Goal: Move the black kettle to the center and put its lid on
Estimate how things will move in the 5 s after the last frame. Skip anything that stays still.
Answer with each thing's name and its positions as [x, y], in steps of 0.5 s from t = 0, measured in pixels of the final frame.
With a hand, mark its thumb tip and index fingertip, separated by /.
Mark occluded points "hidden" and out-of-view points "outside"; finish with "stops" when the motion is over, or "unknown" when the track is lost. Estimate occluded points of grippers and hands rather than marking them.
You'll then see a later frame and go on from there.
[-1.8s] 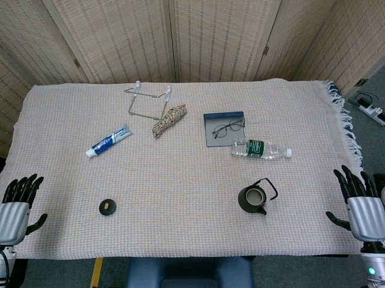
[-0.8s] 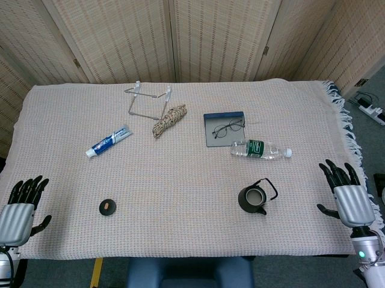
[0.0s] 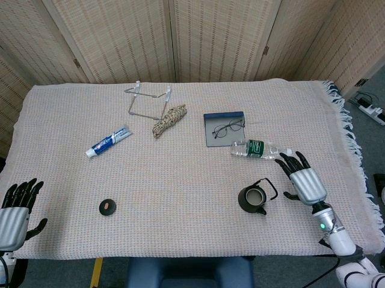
black kettle: [254, 199] [248, 199] [246, 199] [246, 197] [239, 195] [211, 194] [183, 184] [165, 176] [152, 175] [147, 176] [147, 176]
left robot hand: [46, 220]/[43, 182] [44, 220]/[40, 183] [44, 221]/[41, 184] [44, 222]/[41, 185] [44, 223]/[40, 186] [42, 223]/[38, 186] [38, 223]/[34, 187] [35, 224]/[31, 187] [32, 225]/[28, 188] [32, 225]/[26, 188] [30, 225]/[24, 189]
right robot hand: [285, 193]/[276, 160] [267, 194]/[254, 164] [261, 193]/[250, 169] [253, 188]/[244, 172] [238, 182]/[232, 171] [207, 177]/[203, 166] [172, 168]/[168, 157] [151, 160]/[147, 149] [143, 157]/[139, 145] [141, 164]/[134, 145] [141, 168]/[130, 143]

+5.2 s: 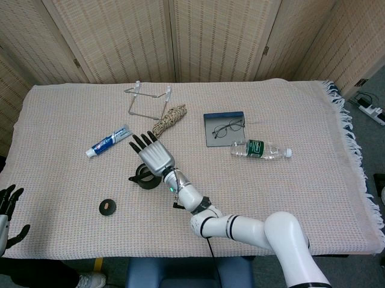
round black lid with brown knob: [108, 207] [108, 207] [108, 207] [108, 207] [108, 207] [108, 207] [108, 207] [108, 198] [109, 180] [127, 171] [140, 172]
left robot hand: [29, 226]/[23, 189] [40, 221]/[37, 185] [58, 216]/[61, 183] [81, 214]/[92, 186] [101, 216]/[116, 194] [104, 216]/[118, 197] [104, 213]/[114, 199] [105, 204]/[112, 193] [106, 187]/[113, 174] [123, 178]/[132, 164] [137, 179]/[144, 166]
right robot hand: [141, 169]/[130, 143] [160, 171]/[146, 152] [212, 176]/[195, 149] [272, 184]/[261, 144] [302, 190]/[301, 148] [308, 191]/[309, 149] [309, 191]/[311, 149] [312, 191]/[316, 148] [317, 189]/[323, 146] [323, 191]/[331, 147] [326, 191]/[336, 147]

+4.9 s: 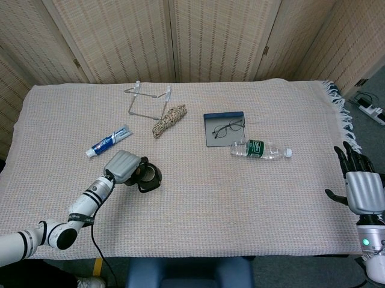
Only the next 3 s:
round black lid with brown knob: [139, 172] [145, 172] stops
left robot hand: [135, 179]/[143, 166] [141, 178]/[149, 166] [141, 180]/[158, 159] [135, 179]/[149, 160] [135, 182]/[149, 166] [138, 183]/[150, 170] [138, 185]/[151, 171]
right robot hand: [326, 191]/[335, 147] [328, 191]/[338, 147] [330, 191]/[340, 147] stops

